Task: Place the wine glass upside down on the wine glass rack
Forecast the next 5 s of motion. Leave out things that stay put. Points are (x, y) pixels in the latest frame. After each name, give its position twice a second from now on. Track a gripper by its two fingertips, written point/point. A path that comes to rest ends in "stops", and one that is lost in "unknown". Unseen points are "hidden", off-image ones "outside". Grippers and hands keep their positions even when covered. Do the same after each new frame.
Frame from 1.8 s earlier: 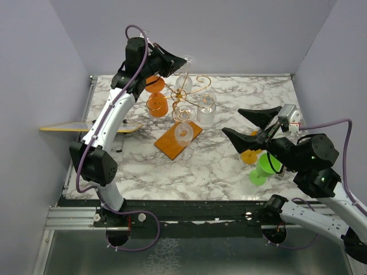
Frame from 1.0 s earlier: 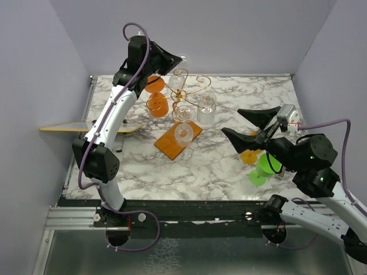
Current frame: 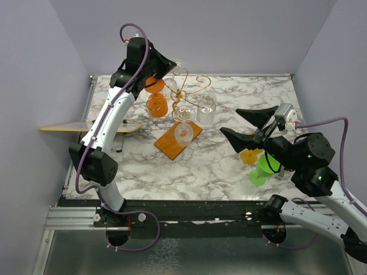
clear wine glass: (171, 81) (172, 82) (176, 85) (177, 85) stops
yellow wine glass: (253, 146) (253, 146) (253, 146) (253, 146) (253, 146) (253, 146) (253, 146) (253, 146) (253, 144) (255, 110) (268, 80)
robot's left gripper: (174, 64)/(174, 64) (172, 66)/(173, 64) (170, 67)/(174, 63) (165, 66)/(171, 59) (163, 60)/(173, 51) (160, 56)/(176, 50) (137, 88)/(157, 93) (132, 97)/(154, 104) (135, 89)/(157, 94) (152, 82)/(170, 85) (191, 68)/(201, 63)
robot's right gripper: (221, 126)/(235, 109) (221, 125)/(235, 108) (221, 125)/(235, 108) (221, 125)/(235, 108) (222, 123)/(237, 107) (237, 110)/(256, 106) (245, 129)/(262, 132) (240, 134)/(255, 136) (244, 136)/(244, 136) (251, 105)/(251, 105) (269, 85)/(269, 85)

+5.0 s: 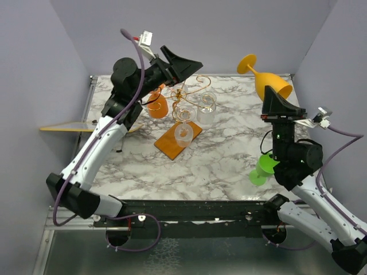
yellow wine glass: (268, 80) (258, 70) (251, 63) (248, 63) (246, 63) (241, 65) (235, 68) (221, 84) (199, 107) (183, 120) (167, 132)
robot's left gripper: (191, 68)/(201, 63) (219, 56)/(226, 45) (227, 57)/(232, 45) (229, 48)/(232, 38) (223, 54)/(228, 42) (222, 53)/(226, 46) (221, 46)/(221, 46) (216, 54)/(216, 54) (199, 90)/(199, 90) (173, 117)/(173, 117) (173, 121)/(173, 121)
robot's right gripper: (269, 85)/(269, 85) (260, 74)/(261, 74) (249, 71)/(250, 71) (247, 73)/(247, 73) (245, 71)/(245, 71) (243, 72)/(244, 72) (239, 79)/(243, 76) (239, 107)/(247, 93) (228, 130)/(234, 111) (217, 110)/(218, 98) (182, 106)/(183, 105)

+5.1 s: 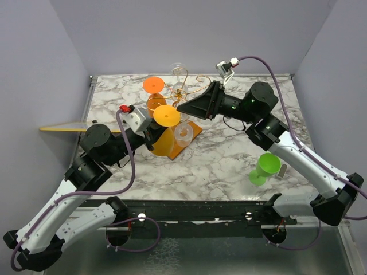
yellow wine glass: (163, 134) (160, 132) (156, 124) (154, 121) (154, 120) (155, 120) (155, 121) (157, 123) (155, 125) (156, 121) (153, 115)
robot's left gripper: (171, 121)/(171, 121) (167, 119)/(167, 119) (156, 115)/(167, 123) (149, 120)/(163, 127) (161, 118)/(162, 118) (147, 118)/(150, 116) (151, 117)/(153, 115) (158, 116)/(158, 116) (158, 116)/(158, 116) (162, 108)/(162, 108) (157, 101)/(157, 101)
robot's right gripper: (178, 107)/(180, 106) (167, 111)/(168, 111) (164, 109)/(164, 109) (161, 107)/(161, 107) (161, 108)/(161, 108) (162, 108)/(162, 108) (162, 110)/(162, 110) (166, 107)/(171, 109) (190, 93)/(196, 94) (211, 89)/(218, 89) (215, 91)/(222, 92)

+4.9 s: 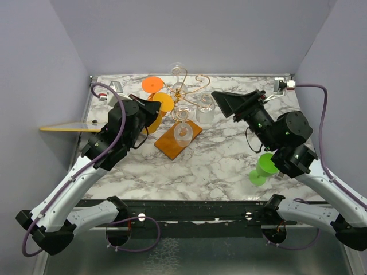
yellow wine glass: (155, 116) (148, 111) (149, 114) (150, 117) (153, 121) (158, 123) stops
green wine glass: (265, 168) (265, 168) (265, 168) (265, 168) (265, 168) (265, 168) (265, 168) (265, 168) (266, 163) (270, 137) (274, 110)
robot's left gripper: (159, 102)/(159, 102) (151, 96)/(151, 96) (147, 97)/(147, 97) (151, 103)/(151, 103) (155, 105)/(157, 104) (150, 107)/(160, 97) (139, 116)/(154, 106) (121, 111)/(139, 107) (128, 110)/(148, 111) (139, 104)/(159, 111) (156, 98)/(171, 102)
robot's right gripper: (214, 91)/(222, 91) (215, 91)/(222, 91) (215, 92)/(222, 92) (214, 93)/(222, 94) (214, 96)/(222, 98) (215, 97)/(224, 100) (228, 107)/(241, 110) (245, 130)/(262, 134) (256, 151)/(269, 156) (256, 157)/(259, 158) (260, 132)/(260, 133)

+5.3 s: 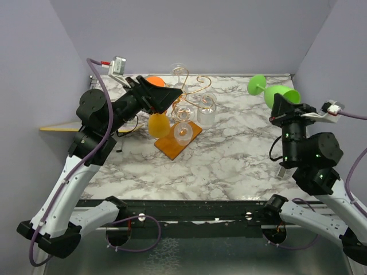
green wine glass: (276, 95) (272, 66) (254, 64) (236, 67) (231, 69) (230, 72) (233, 75) (236, 85) (235, 92) (234, 89) (233, 84)
robot's left gripper: (169, 89)/(181, 90) (201, 80)/(210, 76) (214, 63)/(221, 55) (216, 64)/(224, 55) (215, 60)/(218, 56) (215, 55)/(215, 55) (220, 57)/(220, 57) (239, 68)/(239, 68) (239, 84)/(239, 84) (240, 88)/(240, 88) (240, 91)/(240, 91)
robot's right gripper: (277, 94)/(277, 94) (280, 76)/(280, 76) (268, 76)/(268, 76) (244, 81)/(244, 81) (241, 84)/(242, 84) (239, 91)/(241, 88) (249, 99)/(258, 90) (260, 76)/(273, 71) (240, 98)/(251, 83) (244, 82)/(248, 79) (244, 78)/(244, 78)

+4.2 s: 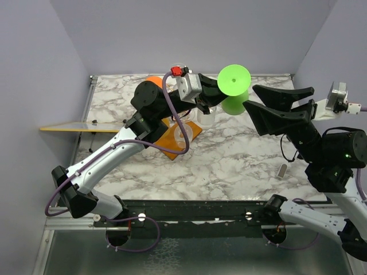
green wine glass: (235, 92) (234, 87) (233, 82) (232, 77) (211, 68) (199, 70) (193, 76) (194, 84) (200, 88) (209, 89) (210, 88)
robot's left gripper: (239, 85)/(239, 85) (240, 92)/(240, 92) (237, 82)/(240, 93) (213, 76)/(229, 100) (160, 78)/(182, 97) (140, 92)/(162, 106) (143, 93)/(165, 106) (142, 94)/(164, 106) (140, 95)/(162, 105) (136, 95)/(159, 102) (134, 95)/(158, 101)
robot's right gripper: (245, 98)/(253, 84) (244, 78)/(245, 78) (244, 77)/(244, 77) (237, 63)/(237, 63) (209, 57)/(209, 57) (195, 49)/(196, 49) (186, 61)/(187, 61) (188, 71)/(188, 71) (193, 76)/(193, 76) (207, 71)/(207, 71) (207, 68)/(207, 68)

